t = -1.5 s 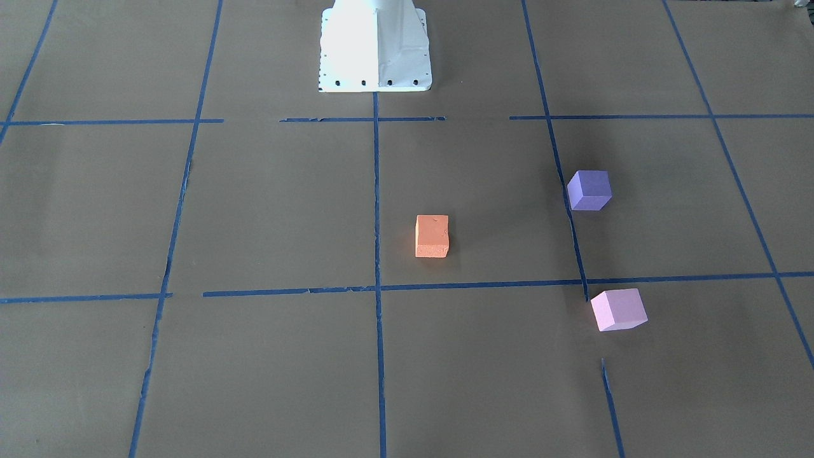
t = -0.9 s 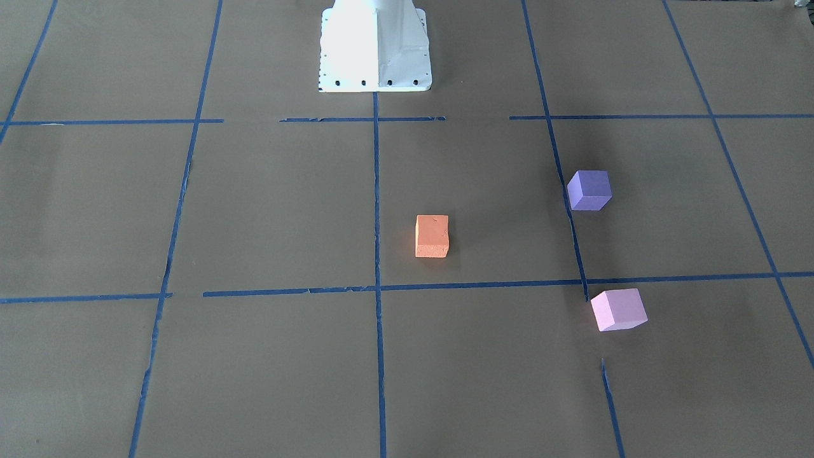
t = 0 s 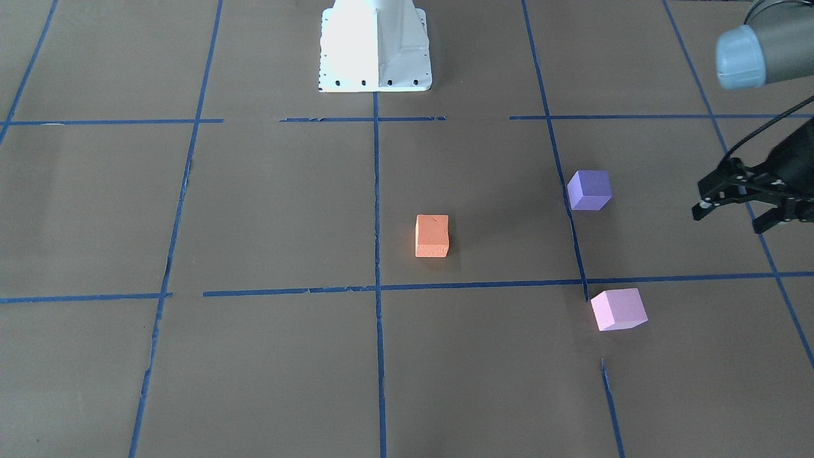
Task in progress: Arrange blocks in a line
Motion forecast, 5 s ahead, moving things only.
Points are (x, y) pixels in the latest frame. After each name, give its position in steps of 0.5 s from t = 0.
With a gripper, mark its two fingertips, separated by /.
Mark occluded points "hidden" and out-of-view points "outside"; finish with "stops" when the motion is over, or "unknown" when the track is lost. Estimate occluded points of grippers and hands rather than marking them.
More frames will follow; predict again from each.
orange block: (432, 235) (432, 235) (432, 235) (432, 235) (432, 235) (432, 235) (432, 235) (432, 235) (433, 229) (434, 220) (480, 227)
black robot gripper: (697, 216)/(758, 229) (606, 213)/(667, 222) (516, 211)/(575, 216) (448, 211)/(505, 214) (431, 220)/(485, 221) (414, 229)/(465, 229) (413, 233)/(458, 233) (413, 236)/(453, 236) (414, 229)/(452, 229) (416, 219)/(454, 219) (462, 226)/(500, 226)

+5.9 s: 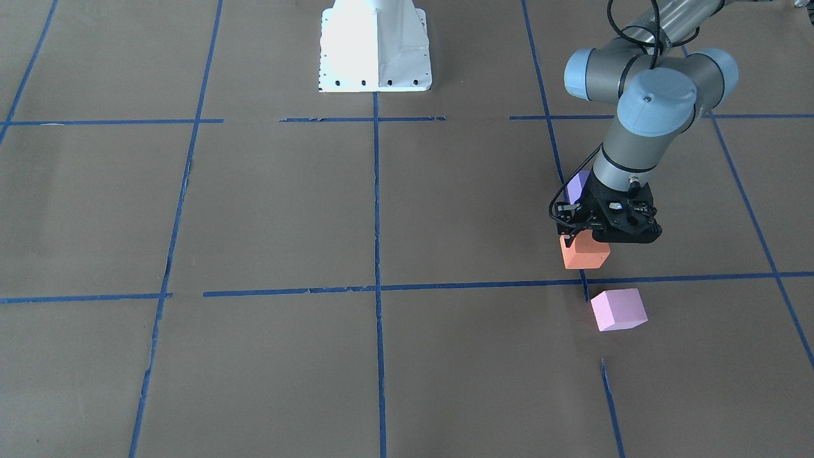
orange block: (584, 247) (589, 240) (594, 234) (599, 237) stops
black robot gripper: (566, 244)/(605, 244) (572, 238)/(611, 238) (578, 232)/(616, 233) (583, 234)/(621, 236) (587, 236)/(626, 238) (593, 237)/(638, 240) (605, 238)/(659, 242) (695, 242)/(744, 247) (769, 246)/(813, 252) outside outside

